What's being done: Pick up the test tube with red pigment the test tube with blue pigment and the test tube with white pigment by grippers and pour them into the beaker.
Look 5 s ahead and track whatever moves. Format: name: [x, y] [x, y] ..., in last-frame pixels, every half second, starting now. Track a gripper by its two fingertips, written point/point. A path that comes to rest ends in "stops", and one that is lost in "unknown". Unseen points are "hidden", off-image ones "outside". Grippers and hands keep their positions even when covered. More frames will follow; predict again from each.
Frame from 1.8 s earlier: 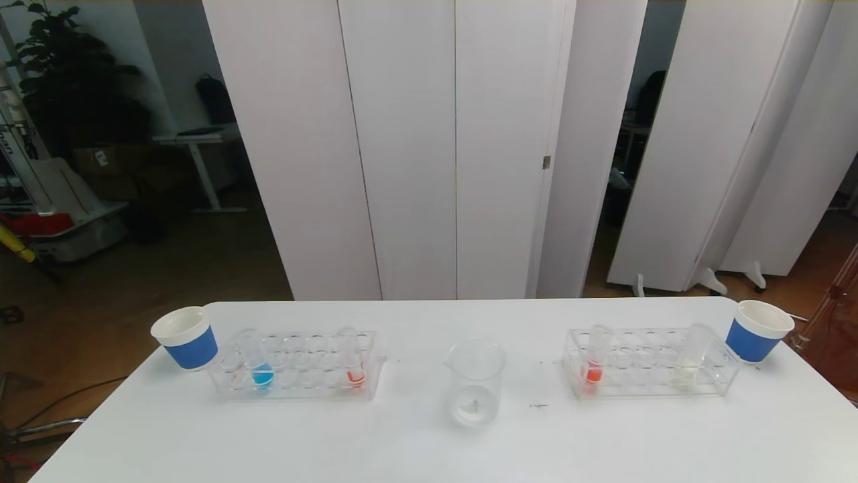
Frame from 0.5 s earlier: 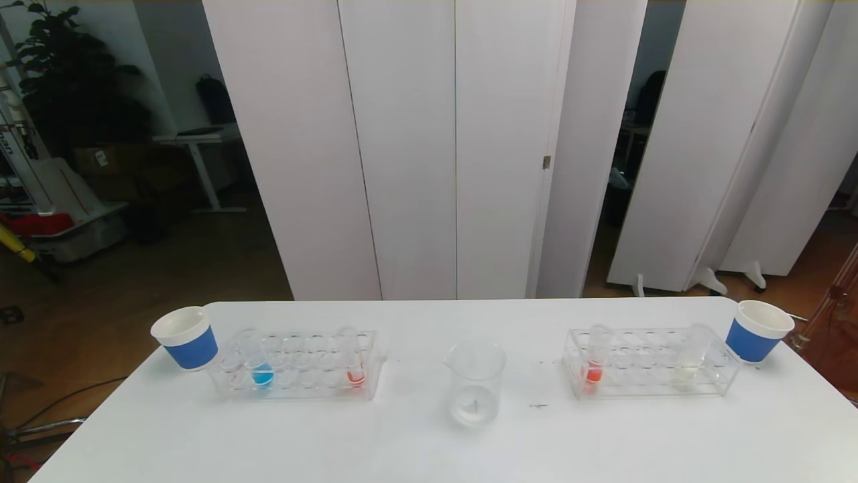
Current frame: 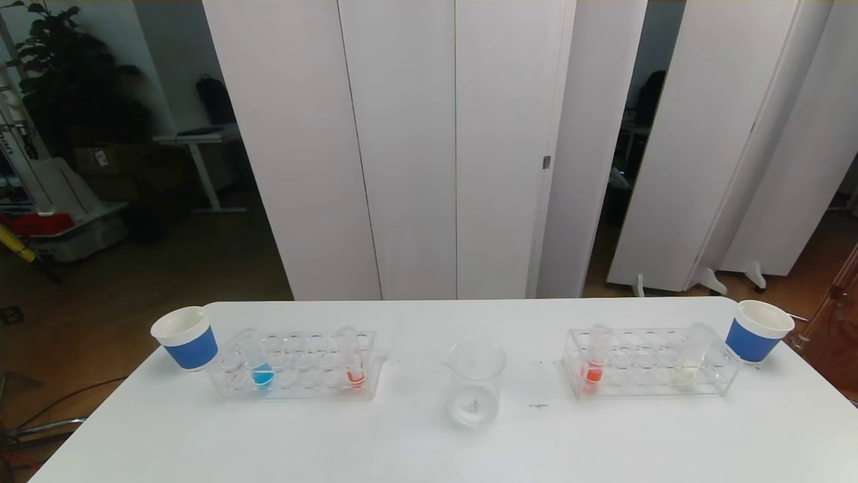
robot's right gripper: outside outside outside outside [754, 331]/[831, 325] [673, 356]/[741, 344] [641, 376]/[709, 365] [606, 366]/[671, 355] [580, 364]/[644, 353] [575, 359]/[637, 349] [571, 354]/[632, 342]

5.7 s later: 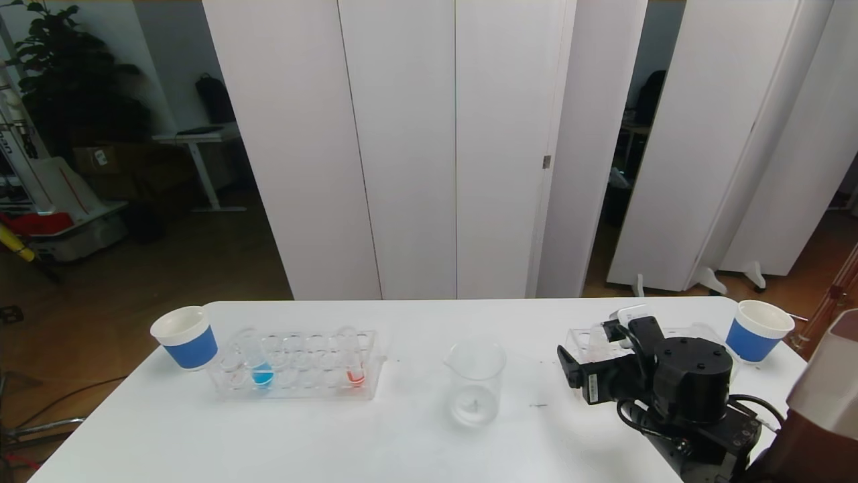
test tube with red pigment: [595, 361] [595, 361] [595, 358] [594, 358] [594, 354] [600, 338] [604, 301] [587, 256] [547, 231] [521, 234] [506, 244]
robot's right gripper: [564, 354]/[624, 342] [560, 352]/[620, 340] [584, 344]/[597, 342] [581, 344]/[600, 341] [583, 340]/[601, 338] [592, 323]/[611, 321] [601, 291]/[620, 289] [581, 234]/[599, 232] [534, 219]/[550, 214] [506, 227]/[519, 216] [494, 231]/[507, 216]

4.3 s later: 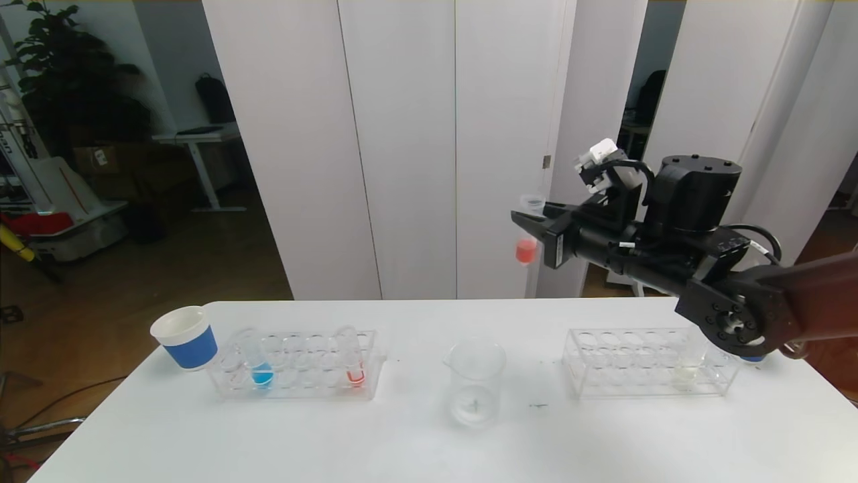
test tube with red pigment: [528, 231] [508, 241] [501, 250] [497, 260] [498, 269] [495, 270] [494, 269] [490, 269] [484, 267] stops
robot's right gripper: [516, 219]/[530, 210] [494, 233]/[507, 220] [484, 246]/[495, 228] [487, 272]/[493, 250] [486, 281]/[490, 258] [487, 281]/[489, 259] [486, 284]/[488, 263] [483, 285]/[483, 265] [476, 282]/[477, 262] stops

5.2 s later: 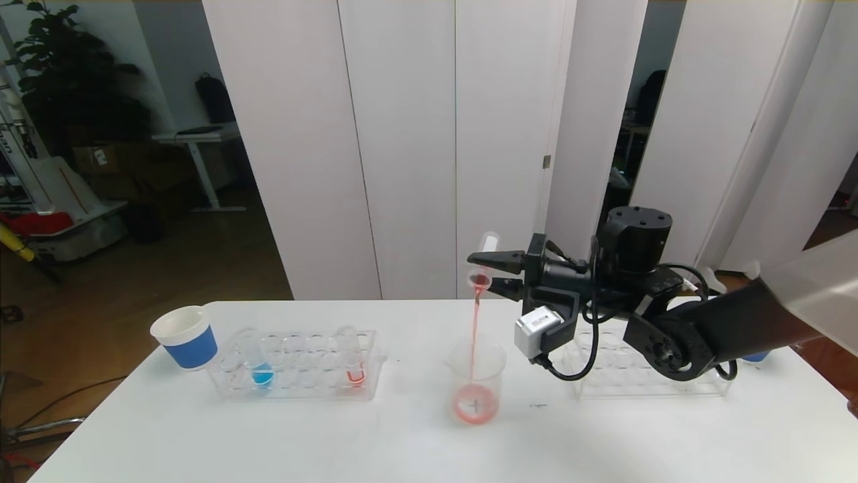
test tube with red pigment: [483, 263] [480, 260] [483, 258] [486, 253] [504, 235] [517, 232] [524, 244] [531, 257] [541, 263] [550, 270] [621, 245]
robot's right gripper: [476, 278]/[475, 260] [471, 278]/[470, 261] [476, 276]/[476, 259] [478, 271]/[477, 253] [495, 248]/[497, 227] [512, 245]/[518, 224] [514, 254]/[525, 234] [511, 259]/[526, 245] [520, 263]/[538, 256] [542, 260]/[560, 257] [575, 232]/[594, 230]

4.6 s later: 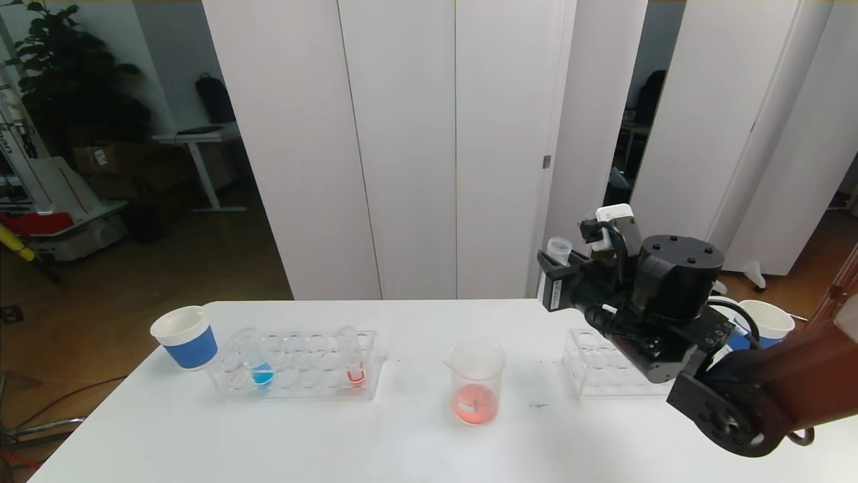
test tube with red pigment: [552, 271] [638, 238] [724, 206] [805, 185] [823, 219] [814, 258] [796, 291] [783, 308] [781, 311] [775, 321] [769, 331]
robot's right gripper: [545, 258]/[563, 255] [590, 222]/[609, 221] [695, 176]/[718, 176] [798, 172]/[825, 175] [829, 212]/[854, 218] [804, 248]/[827, 255] [789, 280]/[811, 286] [779, 295]/[801, 301] [777, 297]/[799, 303] [762, 295]/[813, 309] [754, 291]/[824, 309]

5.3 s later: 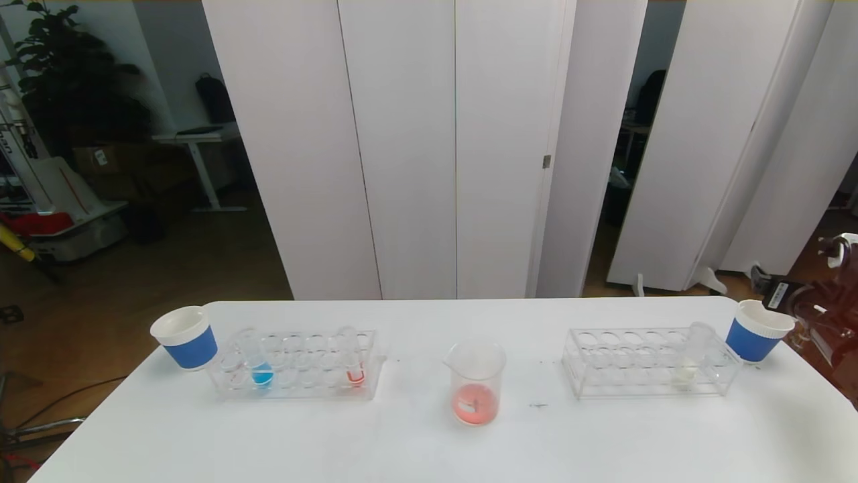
robot's right gripper: [755, 278]/[826, 294] [768, 258]/[843, 272] [790, 244]/outside [842, 253]/outside outside outside outside/[615, 299] outside outside outside outside

